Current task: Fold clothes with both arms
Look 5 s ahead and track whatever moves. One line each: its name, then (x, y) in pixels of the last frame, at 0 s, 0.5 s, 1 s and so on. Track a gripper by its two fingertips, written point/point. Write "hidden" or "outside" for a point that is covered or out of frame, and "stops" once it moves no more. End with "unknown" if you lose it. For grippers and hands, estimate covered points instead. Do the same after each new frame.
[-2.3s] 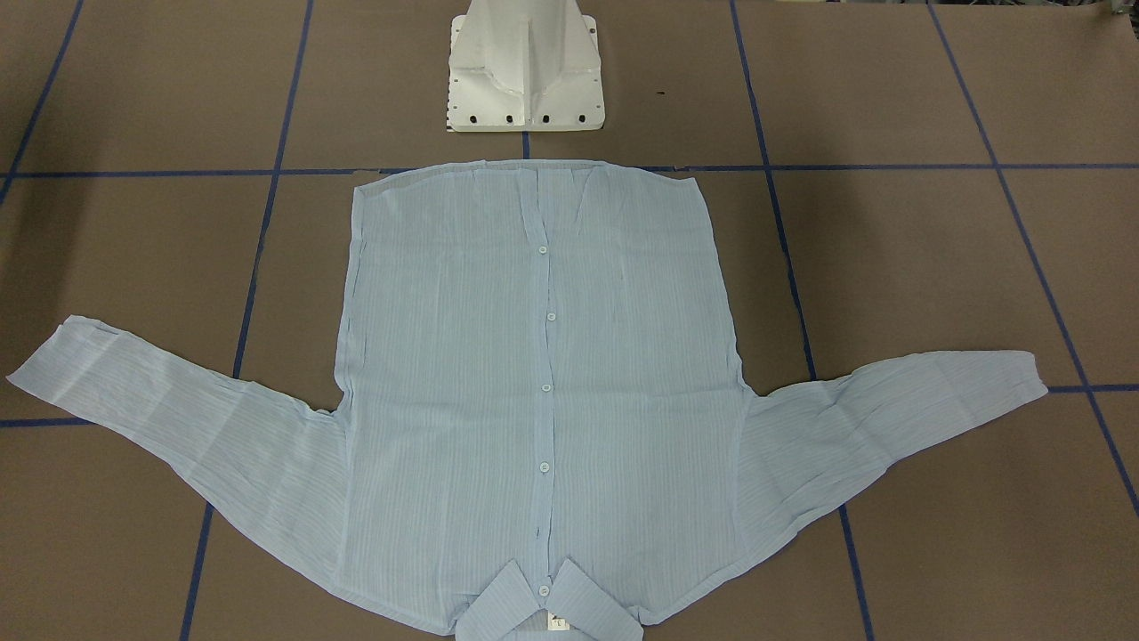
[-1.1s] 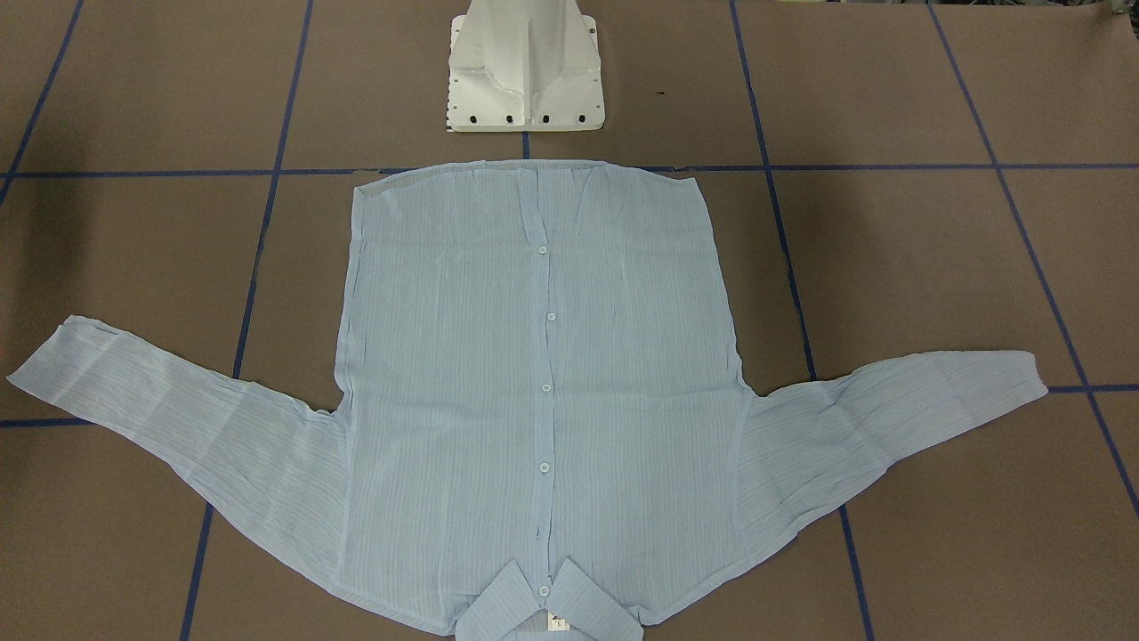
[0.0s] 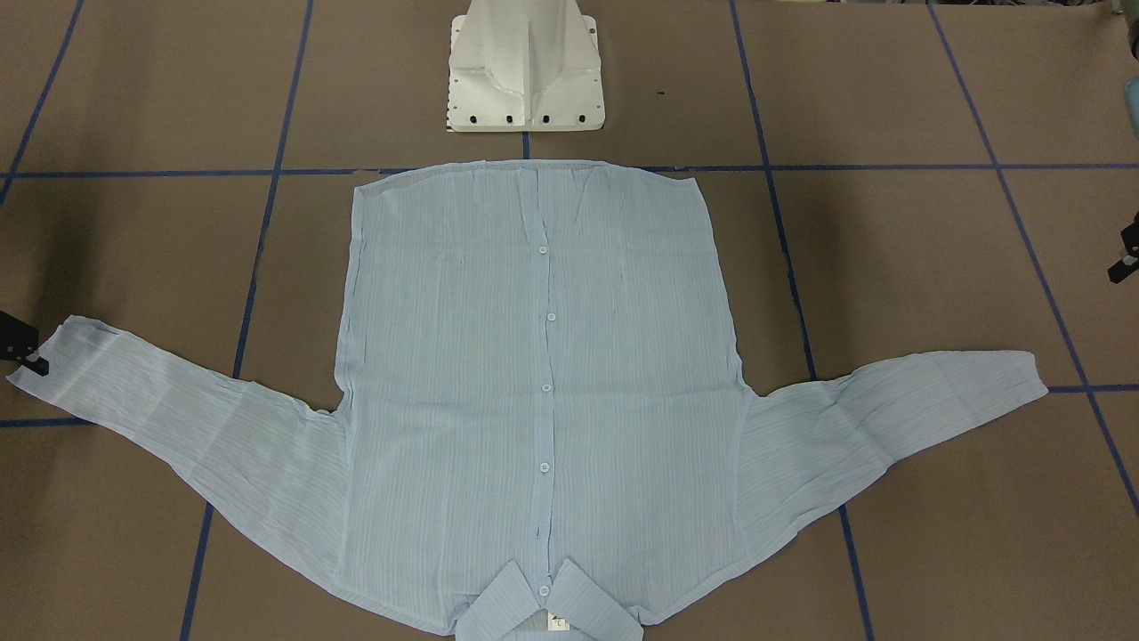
light blue button-up shirt: (541, 410) (541, 410) (541, 410) (541, 410) (541, 411) (545, 411) (560, 411) (570, 411) (574, 411) stops
robot's left gripper: outside/(1112, 280) outside/(1112, 280) outside/(1112, 281) outside/(1112, 284) outside/(1113, 286) outside/(1114, 287) outside/(1115, 290) outside/(1117, 300) outside/(1121, 312) stops
robot's right gripper: (46, 372)/outside (49, 373)/outside (46, 374)/outside (33, 382)/(17, 388) (16, 387)/(16, 387) (46, 381)/(46, 381) (212, 383)/(212, 383) (389, 390)/(389, 390) (498, 426)/(498, 426) (598, 449)/(598, 449) (649, 416)/(649, 416)

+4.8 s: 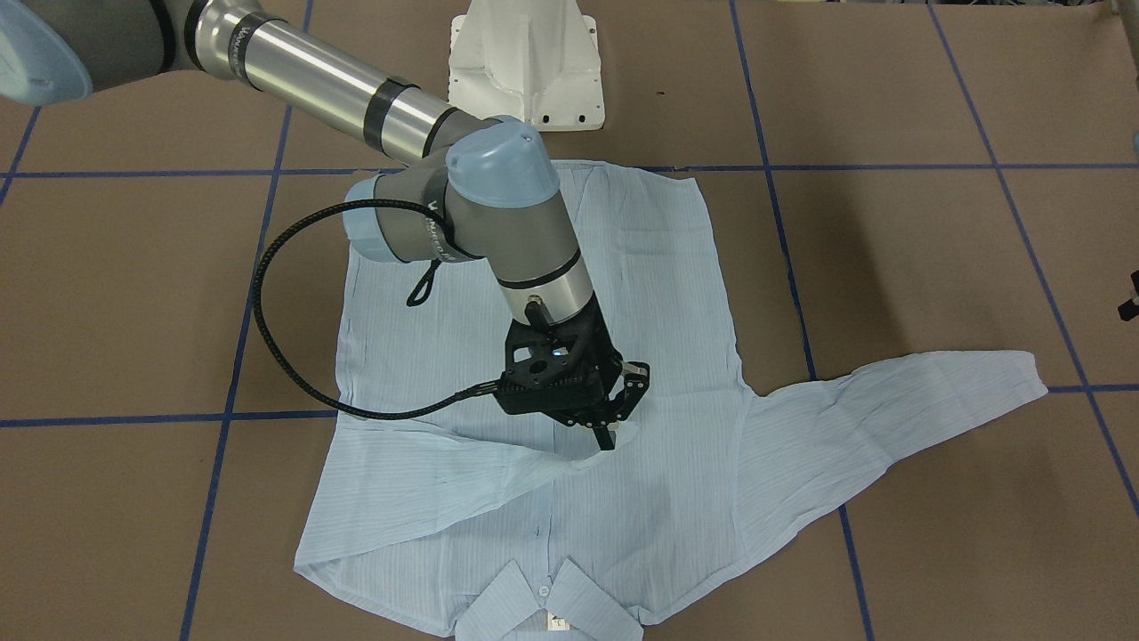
robot's left gripper: outside/(1124, 317) outside/(1126, 319) outside/(1127, 319) outside/(1127, 319) outside/(1127, 319) outside/(1135, 327) outside/(1105, 328) (1080, 324)/(1036, 328) (1060, 346)/(1021, 352) (1061, 362)/(1028, 369) (1048, 361)/(1017, 367)
robot's right gripper: (635, 430)/(635, 430) (665, 396)/(665, 396) (657, 424)/(657, 424) (678, 432)/(678, 432) (722, 427)/(695, 433) (742, 406)/(667, 422) (649, 361)/(573, 365) (530, 334)/(452, 334) (488, 317)/(410, 318) stops

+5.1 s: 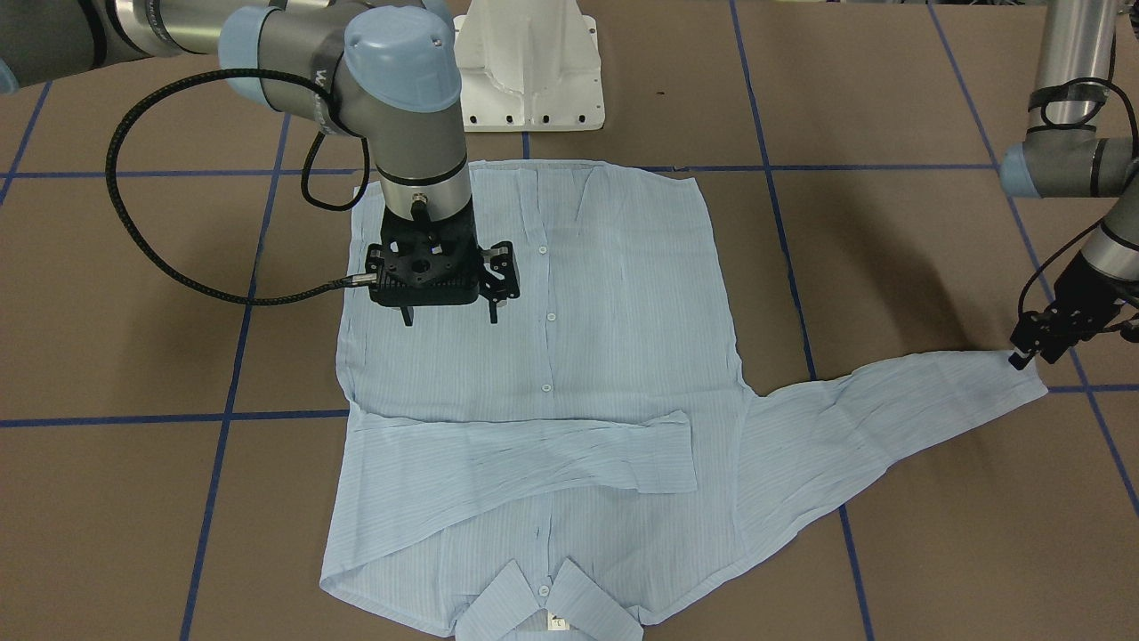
light blue button-up shirt: (584, 406) (584, 406) (584, 406) (584, 406) (584, 406) (582, 406) (581, 406) (579, 406) (566, 404) (553, 403) (547, 402)
robot's left gripper: (1046, 361)/(1015, 367) (1039, 362)/(1016, 366) (1038, 362)/(1016, 366) (1037, 361)/(1015, 365) (1034, 361)/(1013, 365) (1021, 364)/(1020, 364) (1003, 365)/(1003, 365) (972, 403)/(972, 403) (875, 409)/(875, 409) (667, 398)/(667, 399) (528, 375)/(528, 375)
robot's right gripper: (491, 319)/(414, 321) (490, 319)/(413, 322) (490, 319)/(413, 322) (487, 318)/(410, 321) (487, 318)/(410, 321) (486, 318)/(409, 321) (454, 313)/(377, 316) (361, 314)/(282, 321) (243, 317)/(160, 328) (159, 308)/(77, 323) (145, 303)/(66, 318)

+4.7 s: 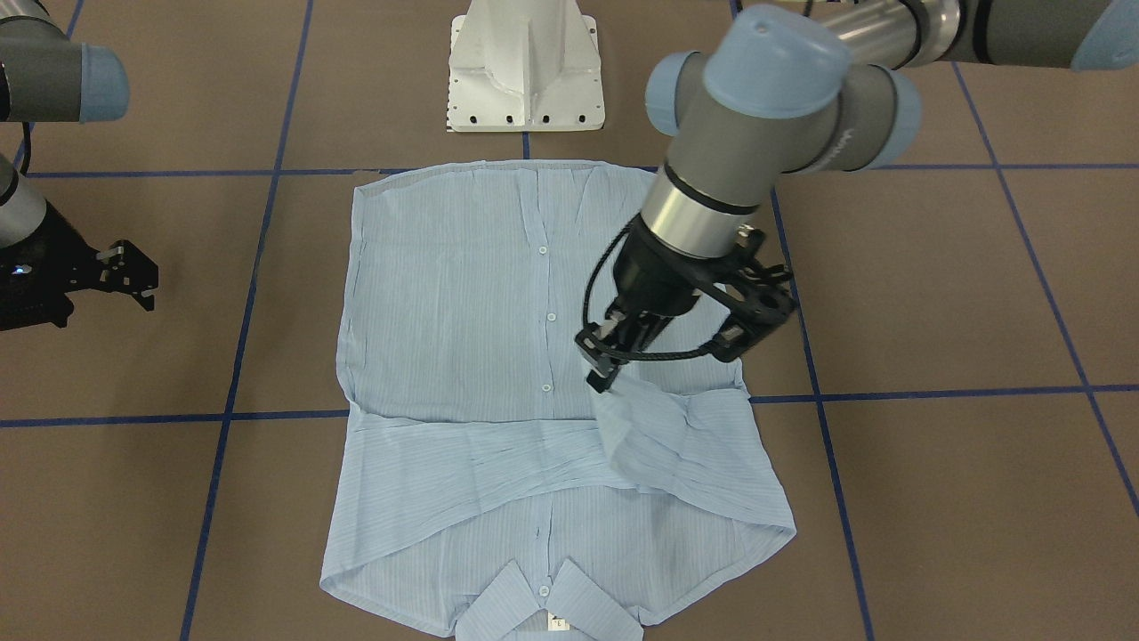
robot's left gripper: (592, 385)/(592, 385) (506, 382)/(506, 382) (472, 402)/(472, 402) (435, 365)/(410, 372) (475, 354)/(416, 366) (572, 313)/(511, 320) (621, 268)/(560, 269) (649, 236)/(590, 234) stops
robot's right gripper: (149, 305)/(68, 320) (146, 303)/(67, 318) (149, 304)/(70, 319) (154, 304)/(74, 321) (163, 305)/(85, 322) (255, 270)/(186, 280) (357, 216)/(296, 220) (388, 184)/(332, 187) (386, 185)/(334, 187) (378, 188)/(341, 190) (374, 192)/(339, 193)

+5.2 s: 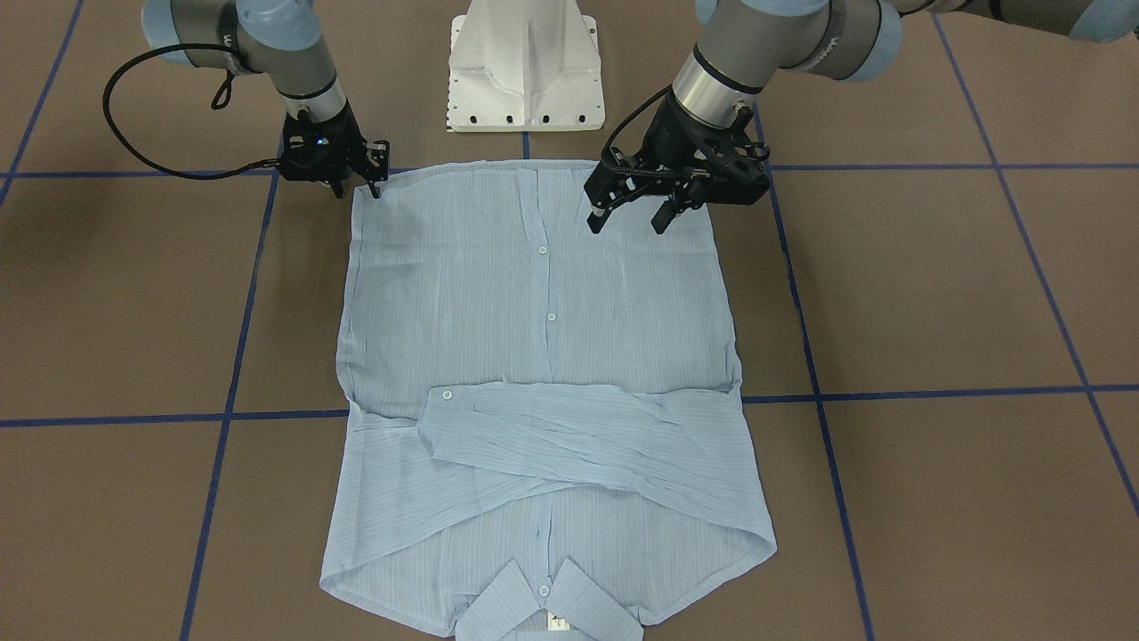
robot's left gripper: (652, 232)/(593, 231) (652, 232)/(593, 230) (654, 234)/(595, 233) (659, 236)/(601, 236) (674, 214)/(621, 217) (706, 193)/(656, 200) (714, 189)/(669, 198) (703, 192)/(678, 197) (700, 196)/(690, 198) stops
robot's right gripper: (376, 196)/(342, 196) (377, 204)/(345, 204) (370, 206)/(353, 206) (362, 206)/(362, 206) (367, 202)/(367, 202) (369, 199)/(369, 199) (368, 201)/(367, 201) (364, 204)/(364, 204) (361, 206)/(361, 206) stops

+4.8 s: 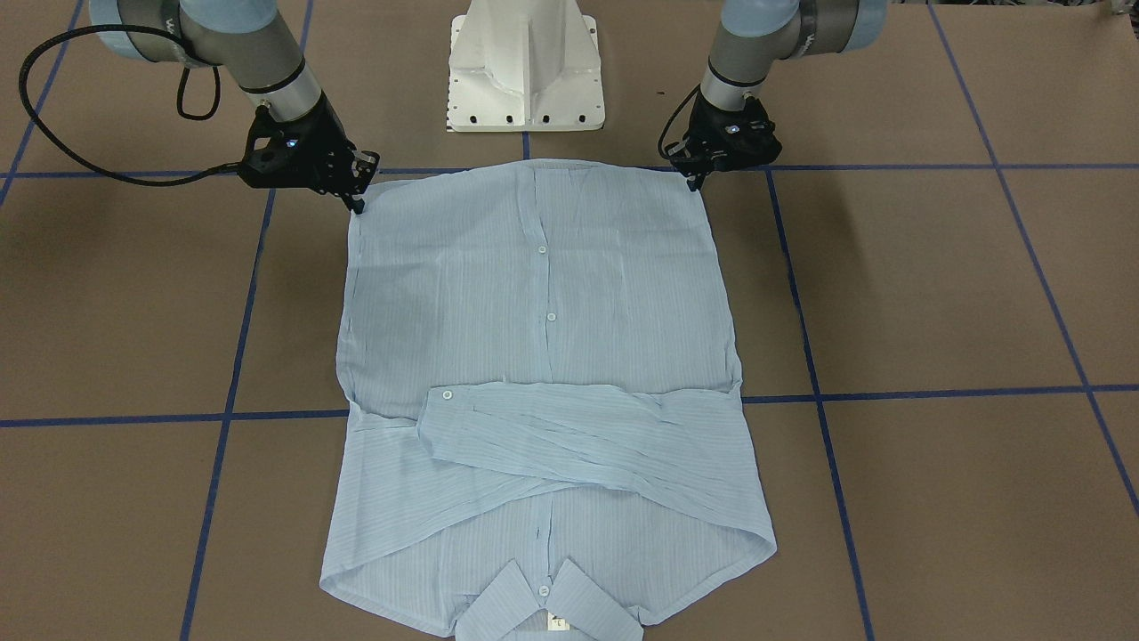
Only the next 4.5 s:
light blue button-up shirt: (546, 402) (546, 406) (545, 410) (545, 415) (545, 428) (546, 457) (546, 481) stops
robot's left gripper: (692, 190)/(692, 190) (705, 201)/(704, 201) (709, 209)/(709, 209) (715, 221)/(715, 221) (745, 273)/(744, 273) (766, 361)/(766, 362) (795, 454)/(795, 454) (794, 501)/(793, 501) (788, 517)/(787, 517) (802, 513)/(787, 518)
robot's right gripper: (359, 211)/(359, 211) (348, 216)/(347, 216) (338, 221)/(338, 221) (342, 235)/(341, 235) (333, 290)/(332, 290) (308, 389)/(308, 389) (297, 471)/(296, 471) (298, 523)/(298, 523) (310, 539)/(310, 539) (335, 543)/(310, 535)

